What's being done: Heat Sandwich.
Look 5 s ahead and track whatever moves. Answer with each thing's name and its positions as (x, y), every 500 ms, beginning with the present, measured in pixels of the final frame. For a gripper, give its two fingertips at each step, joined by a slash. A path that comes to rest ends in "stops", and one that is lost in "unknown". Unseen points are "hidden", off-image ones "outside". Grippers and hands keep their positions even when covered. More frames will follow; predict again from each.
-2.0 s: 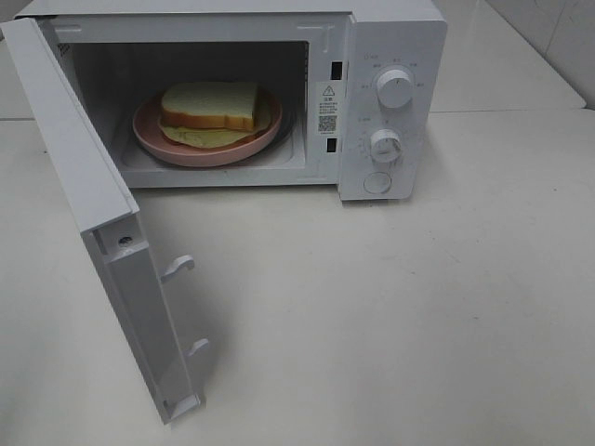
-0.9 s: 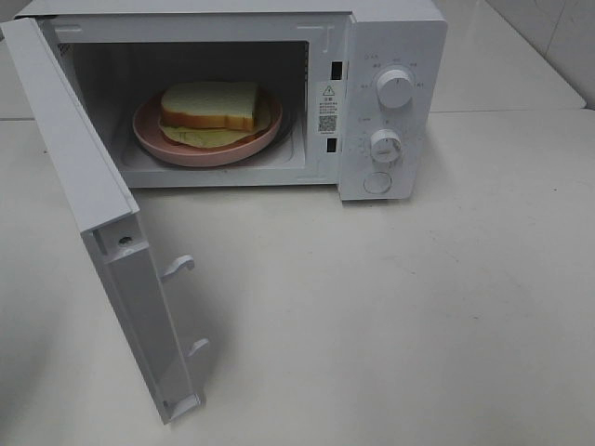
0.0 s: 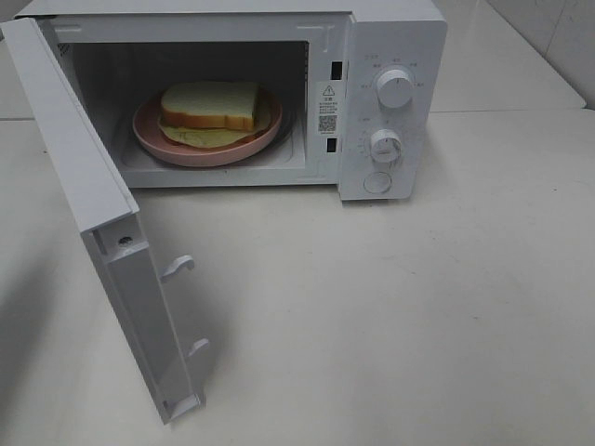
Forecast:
white microwave door: (97, 193) (97, 193) (125, 186) (188, 138) (192, 118) (191, 118) (190, 113) stops
left gripper: outside outside (50, 127)/(56, 136) (107, 140)/(113, 148) (164, 117)/(171, 122) (221, 99)/(229, 104) (258, 95)/(267, 99) (263, 95)/(272, 99) (267, 96)/(275, 99) (243, 128)/(252, 132) (255, 216)/(262, 226)

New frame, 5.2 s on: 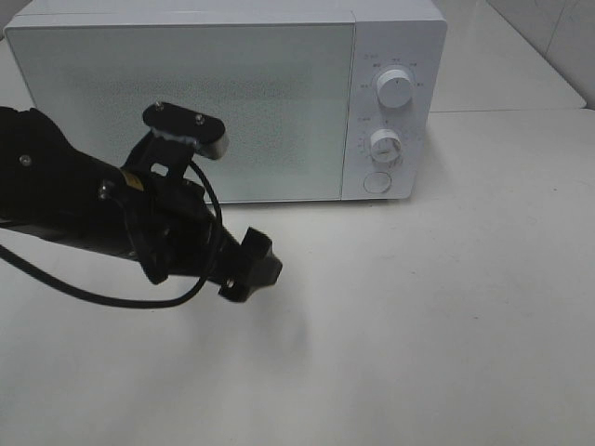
left gripper: (272, 260)/(278, 273) (142, 259)/(139, 275) (63, 258)/(56, 276) outside outside outside outside outside outside outside outside

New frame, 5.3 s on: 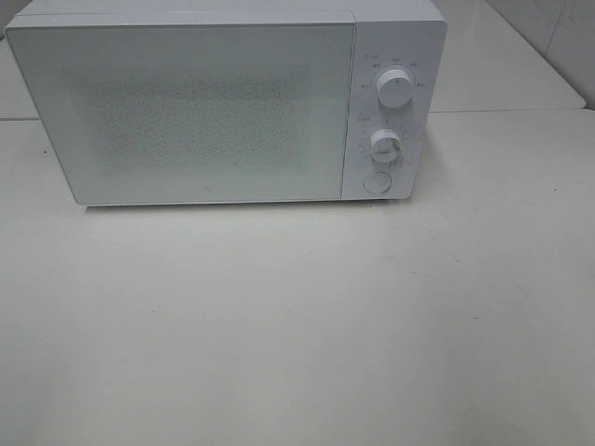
right gripper: outside outside outside (519, 133)/(581, 144) (477, 161)/(542, 169) (407, 177)/(472, 180) (379, 153)/(438, 155) (365, 140)/(422, 143) (355, 139)/(414, 142) (361, 140)/(406, 143) (371, 141)/(399, 143)

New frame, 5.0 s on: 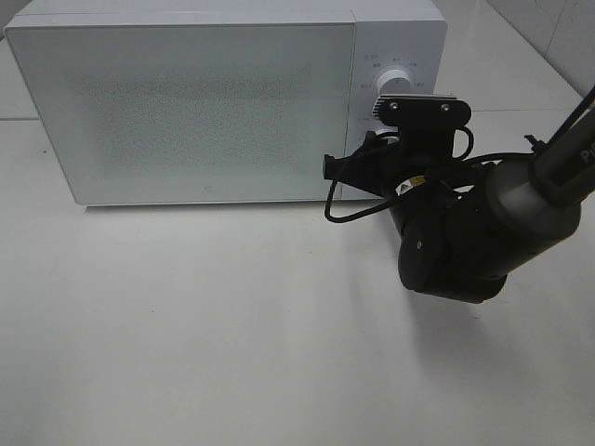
right gripper: (371, 141)/(399, 143) (371, 140)/(399, 145) (376, 135)/(396, 153) (387, 131)/(384, 159) (393, 132)/(380, 159) (393, 132)/(380, 159) (392, 129)/(380, 161) (391, 117)/(376, 174) (391, 117)/(382, 181) (382, 143)/(402, 206) (366, 172)/(380, 196)

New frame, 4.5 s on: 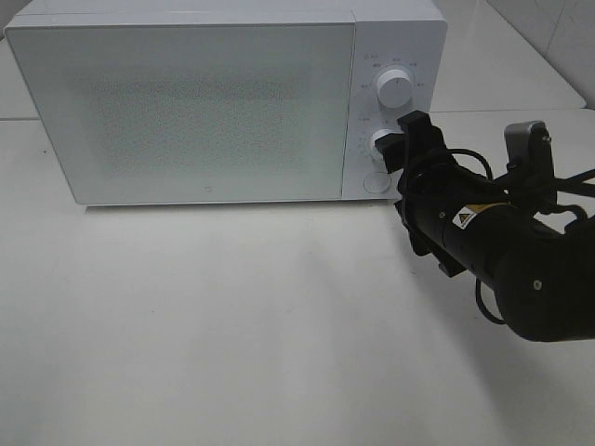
right gripper: (382, 143)/(402, 206) (366, 172)/(380, 196) (354, 233)/(367, 249) (361, 253)/(370, 272) (439, 291)/(452, 317) outside outside outside outside outside outside

